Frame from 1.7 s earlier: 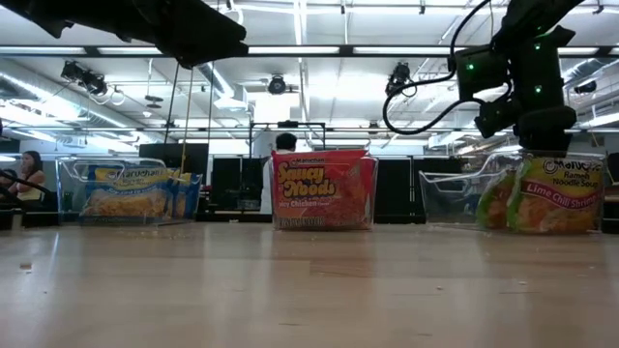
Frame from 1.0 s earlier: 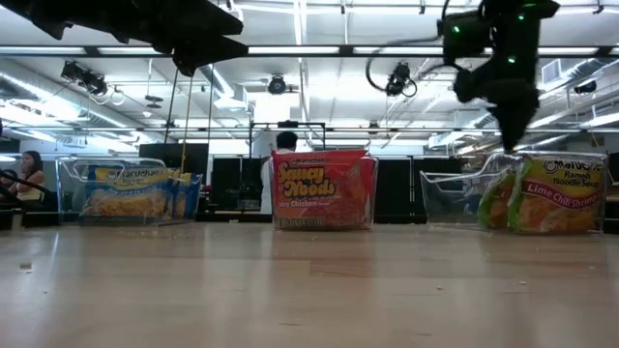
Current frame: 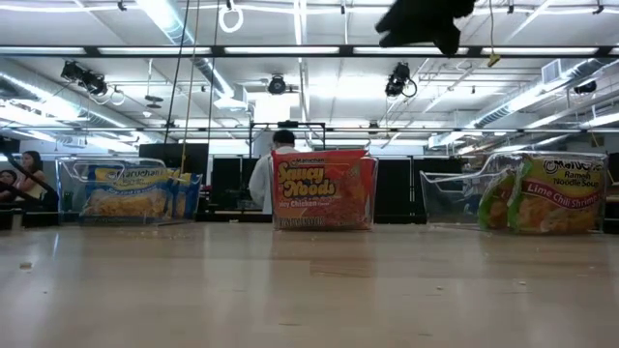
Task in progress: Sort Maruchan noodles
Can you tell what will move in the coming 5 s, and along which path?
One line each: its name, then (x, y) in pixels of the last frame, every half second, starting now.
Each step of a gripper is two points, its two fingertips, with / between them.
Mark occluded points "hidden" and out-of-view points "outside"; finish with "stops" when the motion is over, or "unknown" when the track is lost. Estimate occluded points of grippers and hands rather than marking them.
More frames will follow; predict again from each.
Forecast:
yellow-green lime chili shrimp ramen packet: hidden hidden (34, 223) (41, 224) (87, 177) hidden hidden hidden hidden hidden (355, 23)
robot's left gripper: outside outside outside outside (14, 201)/outside outside outside outside outside outside outside
robot's right gripper: (380, 34)/(384, 48) (364, 0)/(368, 21) outside outside/(384, 6) outside outside outside outside outside outside (333, 12)/(333, 19)

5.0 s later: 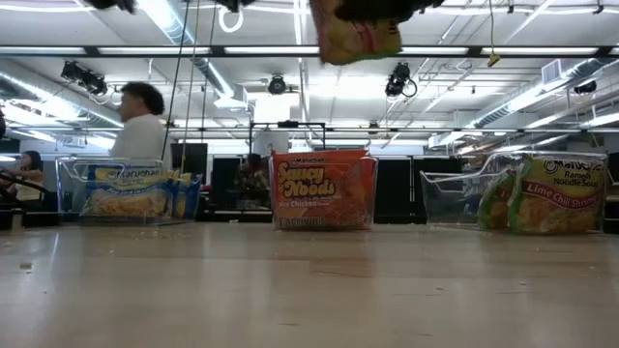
yellow-green lime chili shrimp ramen packet: (355, 23) (436, 106) (486, 162) (490, 178) (494, 192) (498, 192) (504, 191) stops
robot's left gripper: outside outside outside outside outside outside outside (240, 5)/outside outside (216, 11)/outside outside
robot's right gripper: (333, 12)/(333, 19) (449, 129)/(445, 127) (503, 188)/(494, 186) (515, 194)/(506, 195) (504, 176)/(494, 177) (513, 182)/(508, 182) (522, 170)/(507, 169) (521, 140)/(506, 139) (568, 121)/(556, 125) outside outside

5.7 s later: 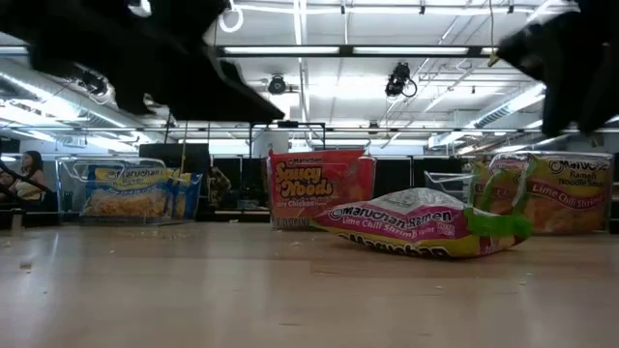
yellow-green lime chili shrimp ramen packet: (424, 224) (422, 223) (412, 221) (414, 221) (414, 221) (395, 208) (419, 113) (466, 132) (478, 183) (484, 196) (484, 196)
robot's left gripper: (282, 107)/(274, 108) (317, 229)/(302, 247) (302, 222)/(281, 235) (350, 203)/(357, 211) (349, 224)/(358, 232) (347, 225)/(355, 235) (274, 128)/(269, 125) (249, 58)/(228, 37) (220, 6)/outside outside outside
robot's right gripper: (582, 118)/(548, 124) (516, 221)/(490, 211) (467, 156)/(439, 146) (526, 216)/(466, 177) (471, 245)/(425, 198) (414, 221)/(393, 193) (427, 117)/(420, 117) (467, 119)/(466, 118) (477, 177)/(476, 177) (492, 198)/(493, 198) (487, 187)/(489, 185)

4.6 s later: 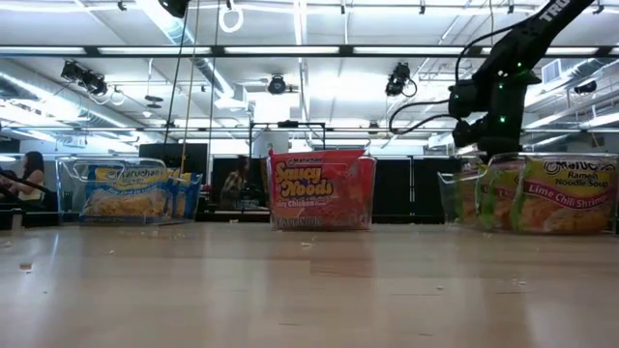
yellow-green lime chili shrimp ramen packet: (512, 192) (512, 192) (512, 192) (512, 192) (512, 192) (512, 192) (507, 193) (494, 195) (486, 195) stops
yellow-green lime chili shrimp ramen packet: (486, 196) (484, 196) (486, 195) (489, 194) (489, 194) (489, 194) (485, 195) (475, 197) (470, 197) stops
yellow-green lime chili shrimp ramen packet: (566, 194) (566, 194) (566, 194) (566, 194) (566, 194) (566, 194) (558, 195) (538, 197) (525, 197) stops
yellow-green lime chili shrimp ramen packet: (524, 194) (524, 194) (524, 194) (524, 194) (524, 194) (524, 194) (518, 195) (505, 196) (496, 196) stops
clear plastic bin: (529, 194) (529, 194) (529, 194) (529, 194) (529, 194) (529, 194) (523, 195) (508, 196) (500, 197) stops
robot's left gripper: outside outside outside outside outside outside outside (169, 4)/outside outside (194, 40)/(194, 40) (178, 50)/(178, 49)
robot's right gripper: (492, 195)/(493, 195) (490, 187)/(491, 185) (501, 182)/(500, 181) (502, 185)/(500, 185) (476, 133)/(480, 135) (550, 117)/(565, 122) (563, 169)/(582, 167) (537, 172)/(554, 169) (517, 162)/(532, 162) (405, 65)/(402, 73) (438, 63)/(437, 65)

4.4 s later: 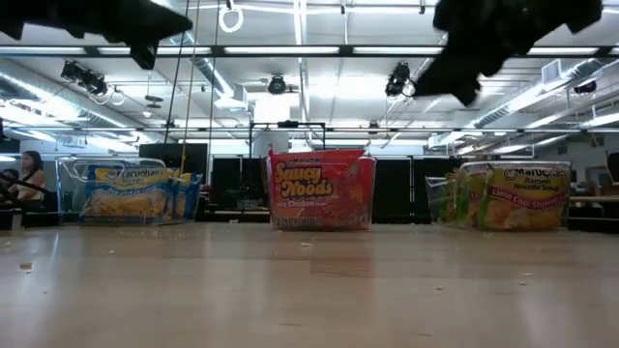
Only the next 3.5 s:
robot's left gripper: (190, 23)/(189, 20) (182, 40)/(181, 39) (166, 41)/(166, 41) (157, 50)/(156, 49) (132, 33)/(131, 31) (143, 55)/(141, 53) (144, 66)/(142, 64) (144, 66)/(142, 64)
robot's right gripper: (420, 95)/(420, 105) (438, 72)/(437, 74) (464, 59)/(462, 61) (467, 43)/(465, 45) (496, 40)/(494, 42) (504, 39)/(501, 41) (500, 47)/(498, 50) (500, 47)/(498, 49)

